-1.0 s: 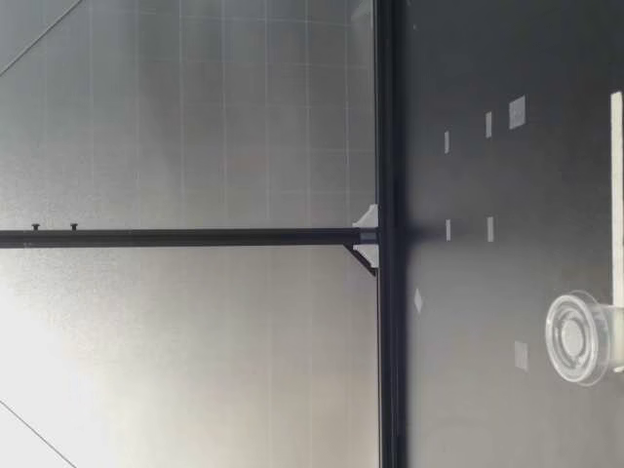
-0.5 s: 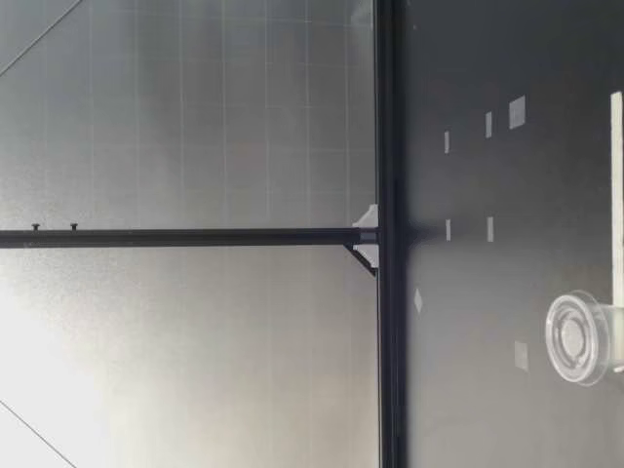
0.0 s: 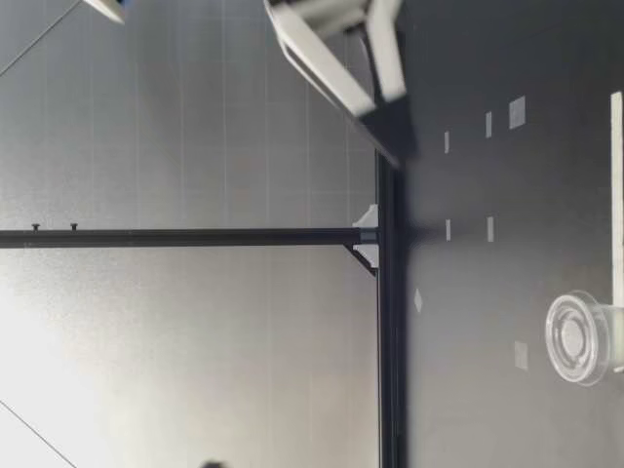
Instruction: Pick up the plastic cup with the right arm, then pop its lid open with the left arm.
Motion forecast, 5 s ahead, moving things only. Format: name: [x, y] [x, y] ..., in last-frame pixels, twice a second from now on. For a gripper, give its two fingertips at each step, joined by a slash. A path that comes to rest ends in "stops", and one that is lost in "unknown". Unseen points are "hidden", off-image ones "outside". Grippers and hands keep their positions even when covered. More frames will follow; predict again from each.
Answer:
translucent plastic cup: [591, 337] [591, 337] [591, 337] [595, 339] [602, 347] [605, 358] [536, 339] [359, 281] [182, 222] [233, 252] [236, 244]
clear plastic lid: [575, 337] [575, 337] [575, 337] [581, 347] [591, 369] [596, 380] [525, 358] [340, 294] [156, 230] [210, 259] hidden
right gripper: [409, 162]/[397, 166] [517, 224]/[496, 222] [588, 264]/[555, 258] [614, 290]/[579, 280] [622, 316]/[590, 305] [622, 345]/[609, 333] [557, 337]/[558, 326] [389, 282]/[393, 276] [221, 227]/[228, 225] [279, 260]/[269, 255] [282, 254]/[274, 250]
left gripper: [218, 465]/[210, 463] [404, 410]/[394, 403] [525, 373]/[514, 364] [578, 377]/[567, 367] [592, 384]/[579, 372] [595, 389]/[578, 376] [527, 389]/[526, 373] [345, 375]/[387, 359] [164, 362]/[248, 344] [169, 323]/[263, 311] [186, 328]/[260, 314]

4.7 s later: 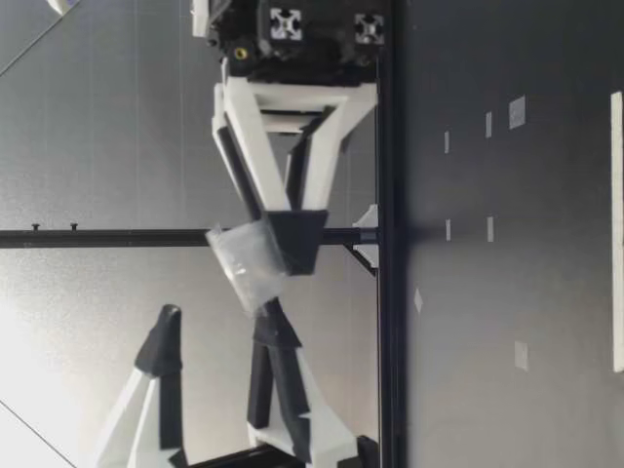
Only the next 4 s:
translucent plastic cup: [253, 263] [225, 231] [209, 210] [212, 206] [215, 206] [219, 207] [230, 208] [236, 209] [240, 210]
right gripper: [302, 273]/[285, 267] [269, 241]/[267, 239] [247, 220]/[259, 221] [246, 215]/[266, 220] [251, 215]/[270, 220] [253, 215]/[273, 220] [266, 217]/[282, 222] [271, 217]/[288, 222] [276, 218]/[292, 223]
left gripper: [172, 307]/[269, 298] [195, 342]/[253, 325] [236, 350]/[256, 332] [289, 323]/[280, 317] [289, 323]/[280, 317] [290, 323]/[280, 317] [291, 323]/[282, 317] [294, 324]/[285, 317] [298, 324]/[289, 317]

